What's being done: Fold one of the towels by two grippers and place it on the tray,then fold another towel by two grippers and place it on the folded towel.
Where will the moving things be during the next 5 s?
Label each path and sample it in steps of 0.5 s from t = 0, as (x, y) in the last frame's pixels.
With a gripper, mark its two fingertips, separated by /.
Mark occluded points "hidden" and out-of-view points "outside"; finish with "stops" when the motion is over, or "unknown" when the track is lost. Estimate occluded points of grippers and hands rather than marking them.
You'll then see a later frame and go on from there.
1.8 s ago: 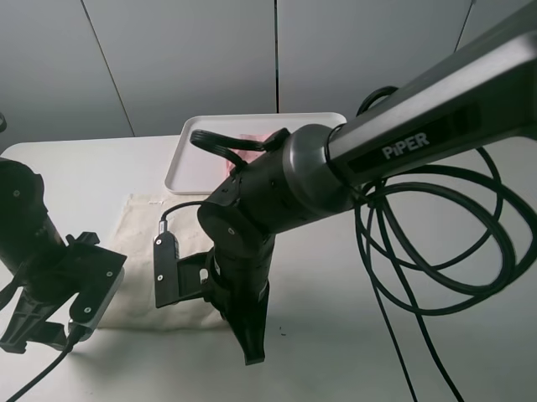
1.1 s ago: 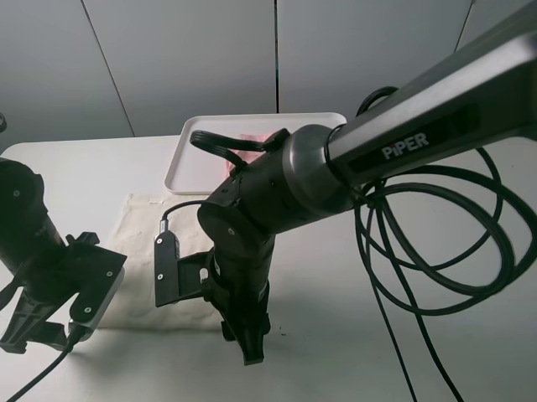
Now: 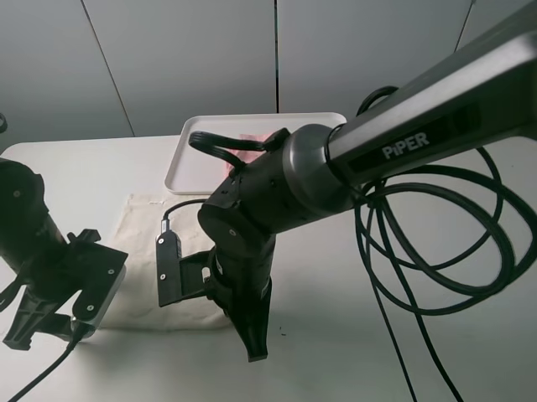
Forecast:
cream towel: (181, 265) (179, 267) (176, 265) (180, 256) (183, 248) (188, 240) stops
left gripper: (77, 338)/(89, 313) (85, 321)/(87, 316) (79, 305)/(81, 301) (88, 275)/(89, 271) (99, 251)/(101, 248) (113, 235)/(116, 232) (123, 222)/(127, 217) (90, 236)/(107, 206) (54, 227)/(107, 233) (62, 240)/(113, 244) (68, 250)/(117, 253)
right gripper: (246, 322)/(246, 318) (243, 321)/(243, 317) (238, 306)/(239, 301) (246, 274)/(247, 271) (251, 244)/(252, 240) (252, 222)/(254, 218) (237, 235)/(262, 209) (237, 245)/(297, 202) (240, 250)/(300, 229) (242, 252)/(300, 230) (242, 255)/(299, 232)

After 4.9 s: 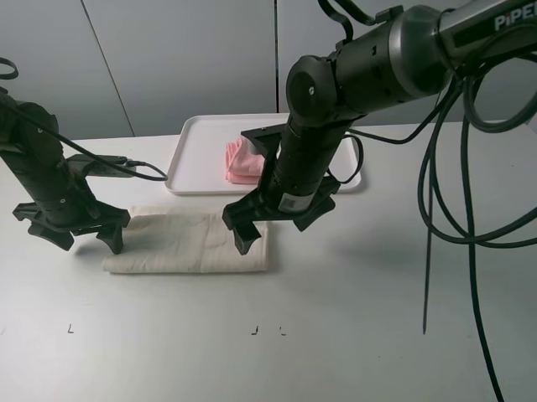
cream towel: (188, 240) (188, 240) (188, 240) (188, 240) (188, 240) (181, 238) (163, 238) (150, 238) (147, 239) stops
left gripper: (68, 250)/(117, 253) (68, 250)/(117, 253) (68, 250)/(117, 253) (68, 250)/(117, 253) (67, 250)/(117, 254) (67, 250)/(117, 254) (66, 250)/(116, 254) (65, 250)/(115, 255) (64, 251)/(114, 255) (61, 243)/(112, 248) (58, 217)/(109, 221)
right gripper: (243, 255)/(301, 231) (237, 257)/(292, 234) (232, 260)/(284, 236) (237, 258)/(269, 244) (242, 257)/(254, 252) (229, 244)/(233, 243) (191, 230)/(196, 228) (159, 222)/(165, 220) (142, 227)/(148, 227) (134, 236)/(141, 236) (132, 239)/(140, 239)

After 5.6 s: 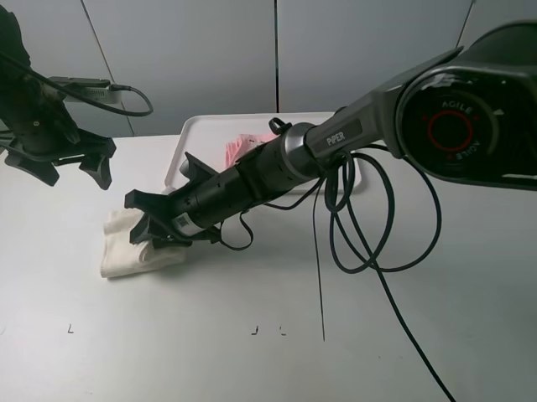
cream towel: (143, 240) (141, 236) (141, 234) (140, 233) (140, 233) (139, 233) (139, 231) (168, 161) (222, 131) (249, 133) (252, 141)
left gripper: (54, 185)/(107, 189) (55, 181)/(107, 185) (58, 181)/(110, 185) (62, 181)/(113, 185) stops
right gripper: (131, 242)/(138, 244) (107, 223)/(141, 239) (134, 223)/(170, 240) (158, 228)/(190, 244) (154, 232)/(177, 245) (156, 236)/(171, 244) (160, 235)/(166, 237) (181, 156)/(186, 158) (235, 124)/(240, 127) (263, 127)/(270, 129) (253, 127)/(300, 132)

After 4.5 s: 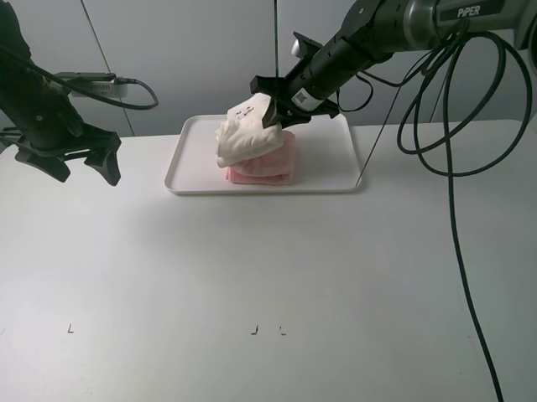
left gripper: (64, 182)/(115, 186) (64, 182)/(115, 186) (46, 174)/(100, 180) (2, 214)/(38, 220) outside outside outside outside outside outside outside
right gripper: (263, 126)/(268, 129) (254, 127)/(299, 132) (279, 110)/(328, 102) (380, 127)/(414, 119) outside outside outside outside outside outside outside

